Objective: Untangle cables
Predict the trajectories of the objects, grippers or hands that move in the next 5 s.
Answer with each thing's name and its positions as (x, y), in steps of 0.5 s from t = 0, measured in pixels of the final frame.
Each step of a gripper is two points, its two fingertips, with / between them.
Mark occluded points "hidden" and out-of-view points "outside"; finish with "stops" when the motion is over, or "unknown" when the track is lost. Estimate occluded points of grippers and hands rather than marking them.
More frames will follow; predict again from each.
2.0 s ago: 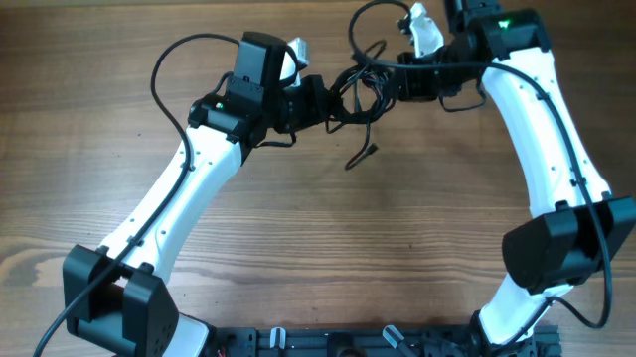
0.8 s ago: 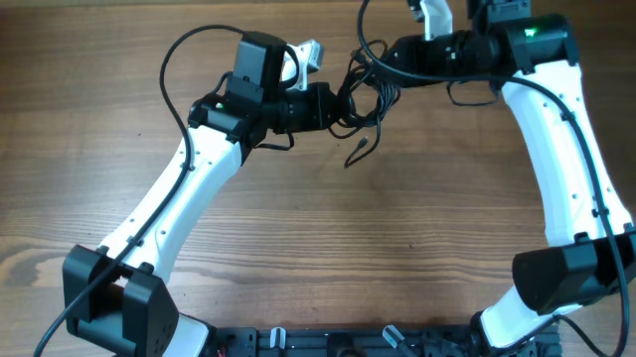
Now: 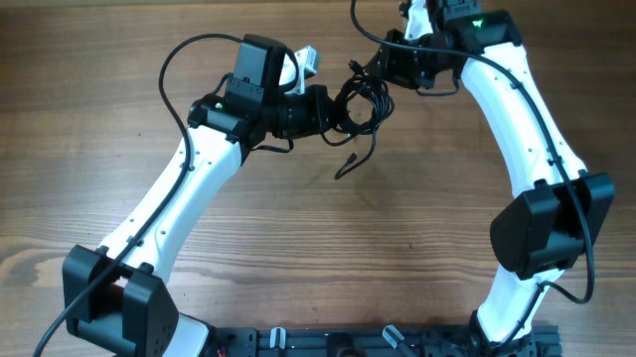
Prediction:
black cable bundle: (361, 110) (352, 112) (336, 122) (313, 196) (306, 228) (306, 228) (311, 216) (320, 180) (299, 172) (282, 180) (272, 160)
robot's left gripper: (343, 114)/(344, 114) (329, 106)/(330, 105) (327, 118)/(327, 117) (301, 194)/(306, 144) (267, 174)/(305, 174) (275, 232)/(283, 230) (278, 220)/(279, 220) (302, 163)/(302, 163) (289, 144)/(289, 143) (259, 157)/(259, 156) (248, 146)/(248, 146)
robot's right gripper: (368, 68)/(379, 73) (367, 72)/(382, 75) (364, 83)/(379, 86) (370, 88)/(386, 91) (372, 88)/(389, 91) (373, 90)/(393, 92) (374, 91)/(394, 93) (369, 90)/(388, 92) (345, 101)/(362, 101) (319, 125)/(337, 124) (282, 152)/(293, 152)

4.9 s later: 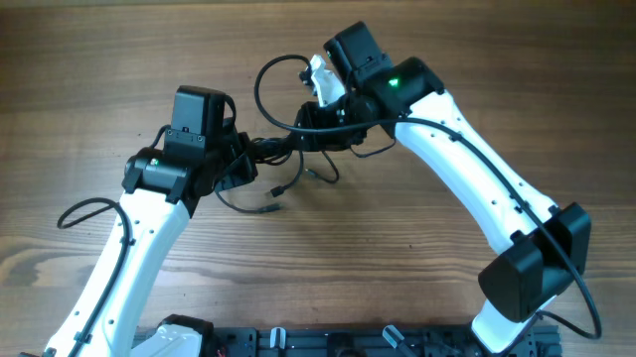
black cable bundle: (274, 161) (266, 156) (254, 148) (247, 165) (249, 169) (250, 171) (250, 171) (250, 171) (289, 167) (324, 144) (303, 127)
robot's left gripper: (249, 147)/(249, 147) (246, 146)/(246, 146) (246, 145)/(246, 144) (251, 146)/(251, 146) (239, 136)/(249, 122) (247, 177)/(263, 171) (230, 156)/(250, 153) (242, 169)/(255, 169) (298, 157)/(298, 157) (320, 125)/(320, 125) (297, 113)/(297, 113)
robot's right gripper: (289, 146)/(301, 145) (279, 155)/(290, 156) (272, 129)/(281, 129) (254, 131)/(261, 132) (335, 98)/(345, 101) (338, 107)/(349, 110) (339, 111)/(351, 114) (339, 112)/(351, 115) (359, 99)/(370, 102) (349, 94)/(358, 93) (310, 115)/(317, 110)

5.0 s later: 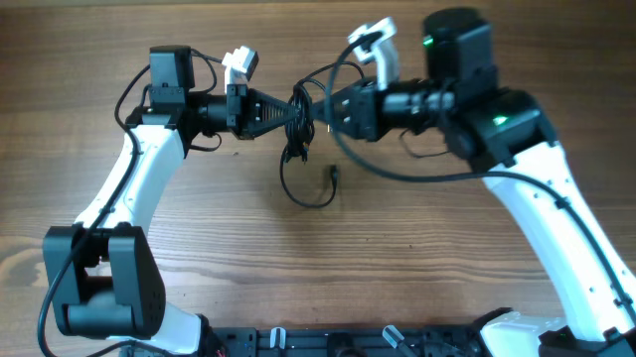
black cable bundle: (303, 127) (299, 123) (298, 125) (299, 125) (316, 138) (310, 144) (298, 148) (291, 145) (290, 131) (290, 122) (290, 120)
robot's left gripper: (297, 113)/(297, 113) (295, 111)/(295, 111) (296, 112)/(296, 112) (296, 113)/(296, 113) (299, 117)/(299, 116) (285, 127)/(285, 127) (253, 147)/(253, 147) (283, 117)/(283, 117) (291, 96)/(291, 96) stops
robot's right gripper: (310, 115)/(317, 110) (306, 97)/(317, 96) (304, 94)/(317, 93) (307, 96)/(321, 95) (331, 105)/(332, 105) (426, 47)/(427, 47) outside (395, 67)/(413, 67) (332, 108)/(353, 111) (307, 109)/(325, 118) (311, 100)/(322, 106)

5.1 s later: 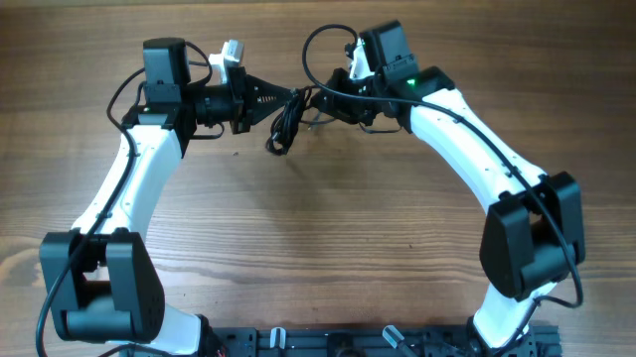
black cable bundle: (290, 120) (280, 124) (275, 134) (277, 137) (290, 125) (289, 126) (288, 127) (294, 123) (327, 121) (356, 119) (356, 110)
robot's left gripper: (292, 96)/(292, 96) (288, 95)/(288, 95) (267, 121)/(267, 121) (268, 132)/(268, 132) (286, 109)/(286, 109) (286, 108)/(286, 108) (285, 108)/(285, 108) (284, 108)/(284, 108) (284, 108)/(284, 108) (288, 110)/(288, 110) (304, 103)/(308, 102)
robot's right gripper: (313, 103)/(320, 106) (345, 108)/(345, 109) (427, 72)/(427, 72) (394, 86)/(410, 90) (333, 111)/(350, 116) (312, 126)/(332, 137) (316, 137)/(327, 152) (316, 128)/(316, 129) (426, 59)/(426, 59) (421, 90)/(422, 91) (403, 80)/(440, 92)

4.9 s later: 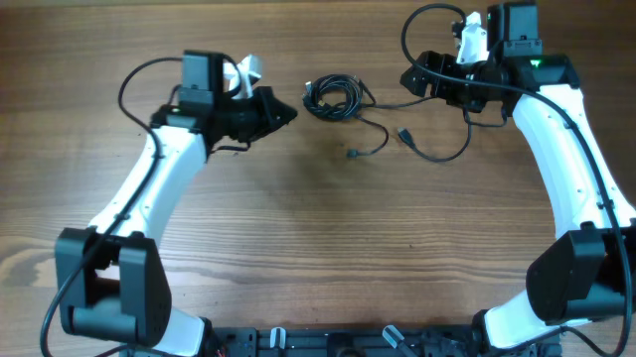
black cable bundle: (356, 109) (356, 111) (353, 117) (350, 123) (345, 133) (345, 144) (335, 136) (330, 132) (311, 124) (296, 118) (282, 112)
robot's left gripper: (294, 113)/(295, 113) (325, 89)/(337, 89) (328, 101)/(343, 104) (328, 125)/(328, 125) (317, 126)/(317, 126) (323, 130)/(323, 130) (312, 117)/(312, 117) (307, 101)/(307, 101) (293, 87)/(293, 87) (274, 80)/(274, 80) (262, 73)/(262, 73)
robot's right gripper: (403, 80)/(440, 91) (404, 91)/(441, 103) (404, 92)/(441, 105) (404, 92)/(442, 105) (397, 93)/(432, 104) (389, 92)/(421, 101) (358, 101)/(390, 108) (334, 110)/(366, 116) (335, 108)/(368, 117) (316, 105)/(347, 107) (280, 107)/(306, 118)

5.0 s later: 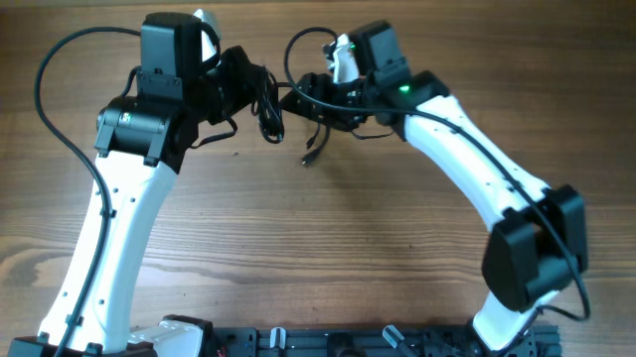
black cable bundle: (282, 112) (278, 111) (344, 117) (347, 142) (352, 151) (353, 151) (353, 151) (353, 147) (349, 139) (336, 123) (323, 108)
robot's left gripper: (262, 73)/(262, 73) (262, 71)/(262, 71) (166, 86)/(166, 86) (203, 102)/(203, 102) (287, 125)/(291, 125) (329, 152)/(349, 160) (315, 164)/(329, 171) (324, 175)/(325, 175) (335, 123)/(335, 123) (327, 74)/(327, 74) (321, 36)/(321, 36)
robot's right gripper: (280, 107)/(306, 118) (255, 112)/(270, 130) (340, 132)/(342, 134) (361, 127)/(395, 130) (405, 100)/(445, 115) (423, 96)/(461, 114) (422, 97)/(462, 114) (422, 97)/(462, 114) (384, 98)/(417, 110) (359, 102)/(389, 112) (336, 94)/(357, 104)

